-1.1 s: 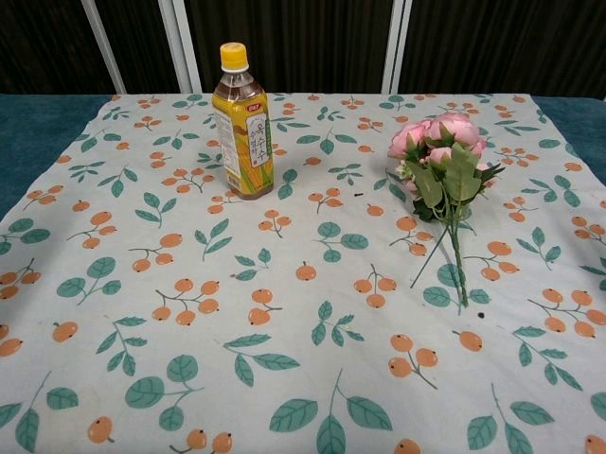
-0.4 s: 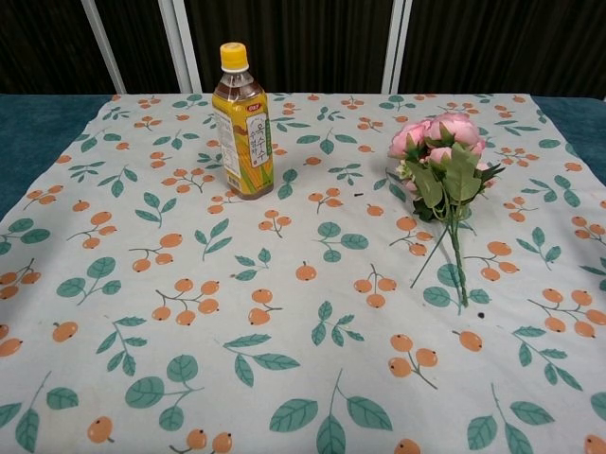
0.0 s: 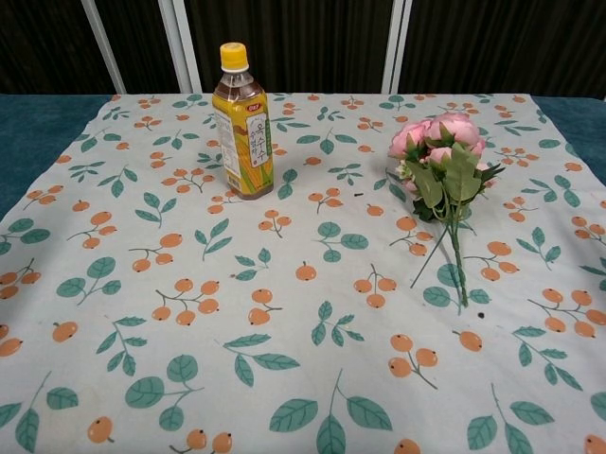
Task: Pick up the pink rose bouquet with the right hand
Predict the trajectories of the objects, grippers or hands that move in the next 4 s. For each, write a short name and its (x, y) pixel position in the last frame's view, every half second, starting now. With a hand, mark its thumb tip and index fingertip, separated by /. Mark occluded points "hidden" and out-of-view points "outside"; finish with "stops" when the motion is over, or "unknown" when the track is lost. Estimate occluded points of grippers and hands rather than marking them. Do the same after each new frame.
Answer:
pink rose bouquet: (445, 178) (445, 178) (445, 178) (445, 178) (445, 178) (442, 180) (435, 182) (429, 149) (459, 75)
right robot hand: outside (586, 202)/(590, 113) (466, 193)/(484, 120) (442, 190)/(466, 125) (425, 190)/(449, 132) (417, 195)/(439, 148) (417, 198)/(432, 167) (414, 162)/(429, 142) (458, 66)/(474, 55)

